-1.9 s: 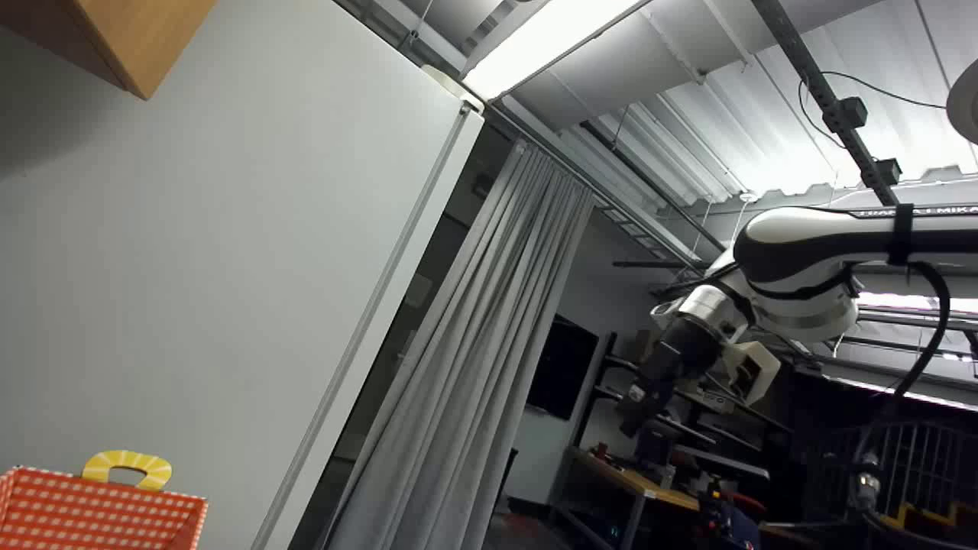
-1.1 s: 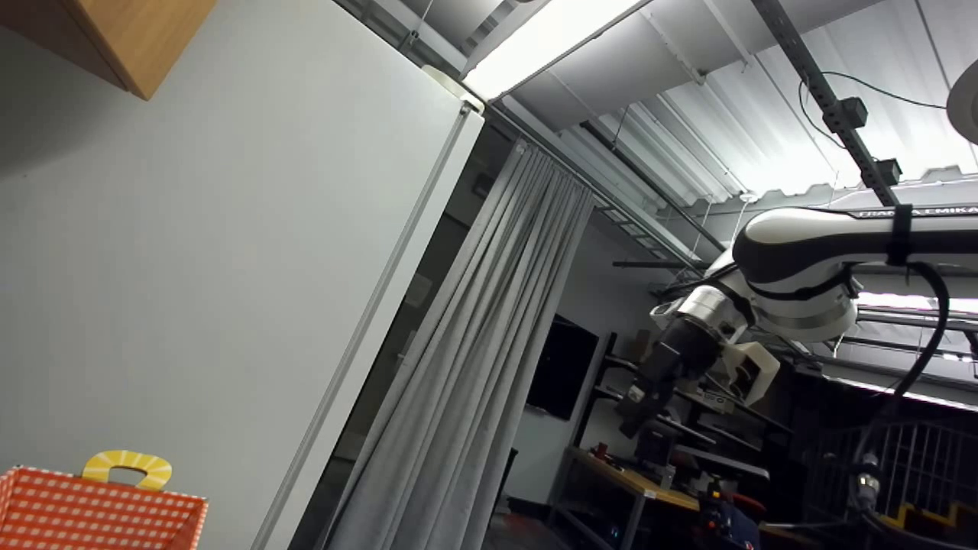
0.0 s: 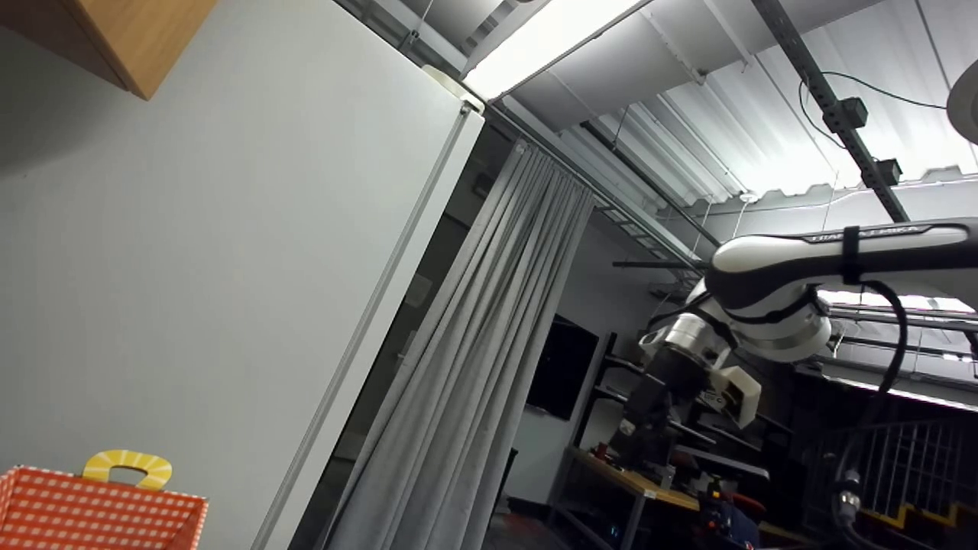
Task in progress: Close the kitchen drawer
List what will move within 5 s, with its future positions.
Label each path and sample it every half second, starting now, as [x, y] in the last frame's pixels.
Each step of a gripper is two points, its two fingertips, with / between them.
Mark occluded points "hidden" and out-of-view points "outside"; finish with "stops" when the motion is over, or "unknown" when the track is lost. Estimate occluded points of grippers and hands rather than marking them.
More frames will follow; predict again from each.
gripper: [625, 467]/[616, 452] [619, 508]/[602, 502] outside outside outside outside outside outside outside outside outside

